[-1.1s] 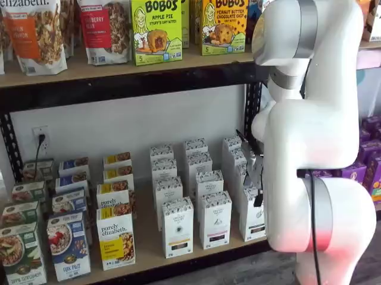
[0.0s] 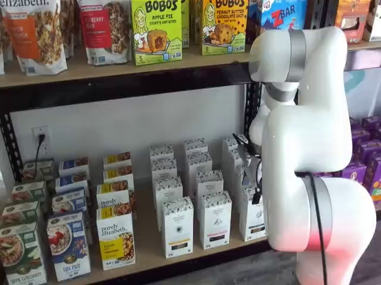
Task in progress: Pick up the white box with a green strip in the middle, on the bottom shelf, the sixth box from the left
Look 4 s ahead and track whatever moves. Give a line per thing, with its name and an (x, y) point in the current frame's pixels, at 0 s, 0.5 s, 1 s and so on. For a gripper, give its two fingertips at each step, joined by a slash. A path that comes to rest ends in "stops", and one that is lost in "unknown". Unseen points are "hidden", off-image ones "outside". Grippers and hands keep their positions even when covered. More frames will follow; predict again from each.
white box with green strip: (255, 214) (255, 214) (255, 214) (255, 214) (255, 214) (255, 215) (255, 221) (254, 228) (255, 234)
gripper: (254, 202)/(245, 185) (253, 202)/(244, 186) (254, 206)/(245, 190) (254, 207)/(246, 192) (254, 206)/(247, 193) (254, 205)/(248, 195) (256, 211)/(249, 199) (259, 218)/(253, 206) (258, 222)/(251, 209)

